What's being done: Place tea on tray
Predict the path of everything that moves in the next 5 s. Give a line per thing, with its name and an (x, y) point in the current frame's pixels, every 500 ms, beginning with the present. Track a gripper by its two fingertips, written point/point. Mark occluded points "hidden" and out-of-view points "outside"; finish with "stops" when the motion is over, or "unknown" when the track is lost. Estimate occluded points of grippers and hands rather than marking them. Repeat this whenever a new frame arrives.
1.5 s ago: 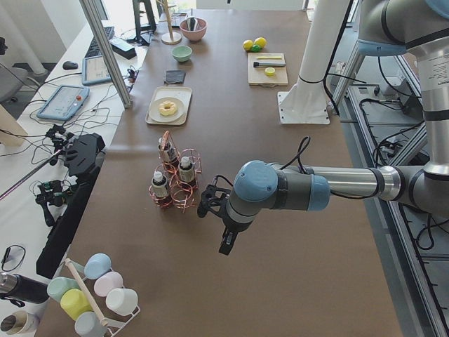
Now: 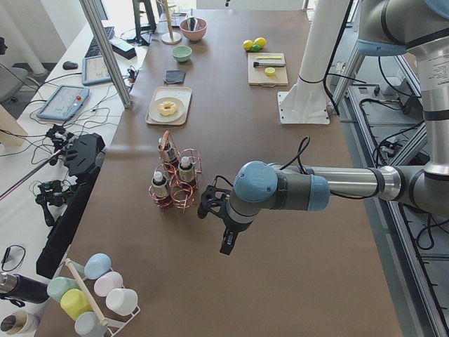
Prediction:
tea bottle with white cap: (187, 175) (187, 175) (187, 175) (187, 175) (187, 175) (187, 175) (187, 175) (187, 175) (187, 175) (185, 163) (182, 150)
robot's left gripper: (224, 247)/(233, 221) (224, 247)/(233, 221) (222, 245)/(231, 218) (207, 219)/(214, 195) (193, 187)/(201, 166) (182, 175)/(192, 157) (180, 170)/(188, 155) (181, 170)/(187, 158) (182, 166)/(185, 160) (176, 157)/(180, 151) (173, 139)/(176, 132)

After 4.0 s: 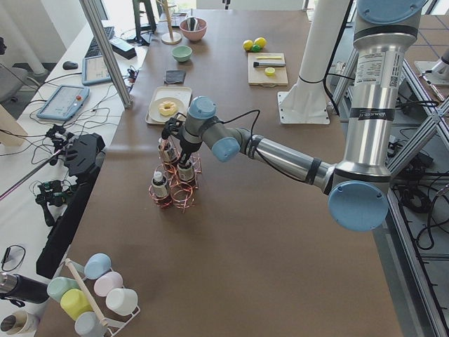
tea bottle with white cap: (187, 175) (184, 162) (181, 149) (192, 130) (206, 110) (219, 90) (224, 89) (228, 91) (232, 93) stops
robot's left gripper: (182, 166)/(185, 160) (176, 156)/(179, 150) (173, 137)/(177, 130) (183, 115)/(187, 109) (205, 87)/(208, 81) (217, 74)/(218, 69) (226, 75)/(227, 71) (230, 79)/(230, 76) stops

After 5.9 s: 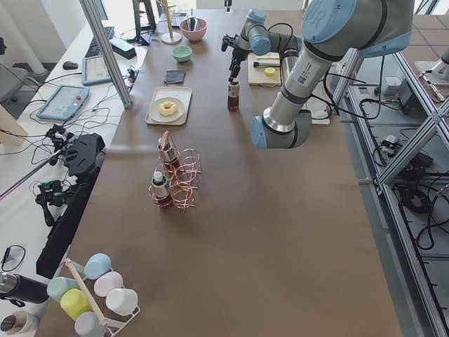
robot's left gripper: (230, 82)/(230, 73) (223, 90)/(225, 79) (215, 105)/(219, 93) (212, 128)/(218, 113) (211, 135)/(216, 119) (204, 151)/(211, 135) (200, 168)/(207, 151) (201, 170)/(208, 153) stops
robot's right gripper: (230, 17)/(228, 13) (226, 17)/(224, 13) (226, 22)/(226, 18) (231, 34)/(231, 31) (233, 52)/(234, 49) (238, 62)/(239, 56) (234, 72)/(235, 65) (232, 79)/(232, 71) (233, 83)/(232, 76) stops

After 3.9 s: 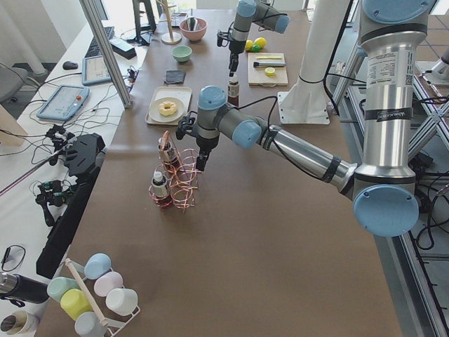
tea bottle with white cap: (234, 95) (231, 93) (228, 91) (221, 87) (204, 78) (190, 79) (175, 80) (169, 80) stops
robot's left gripper: (201, 170)/(208, 153) (201, 171)/(208, 153) (201, 171)/(208, 153) (199, 177)/(206, 158) (202, 191)/(210, 171) (202, 195)/(211, 174) (201, 194)/(210, 174) (200, 194)/(209, 173) (200, 195)/(209, 174) (201, 196)/(209, 175) (200, 199)/(208, 178)
robot's right gripper: (233, 82)/(232, 75) (235, 85)/(234, 78) (234, 83)/(233, 80) (222, 75)/(222, 72) (194, 64)/(194, 60) (171, 65)/(171, 62) (167, 69)/(167, 66) (167, 70)/(168, 67) (168, 70)/(168, 67) (167, 70)/(168, 62) (170, 53)/(171, 46)

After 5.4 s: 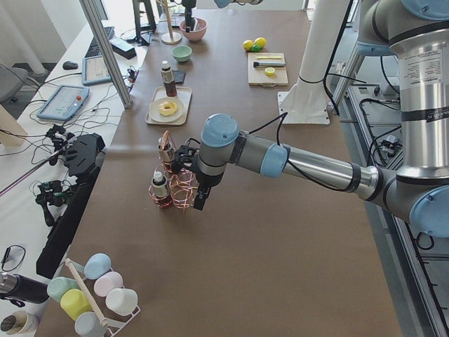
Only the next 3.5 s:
robot's left gripper: (199, 207)/(208, 185) (201, 211)/(208, 187) (202, 212)/(209, 188) (201, 215)/(207, 191) (200, 215)/(207, 191) (201, 216)/(208, 192) (201, 221)/(208, 197) (201, 223)/(208, 199)
robot's right gripper: (189, 37)/(188, 30) (207, 18)/(203, 12) (217, 7)/(213, 2) (223, 3)/outside stops

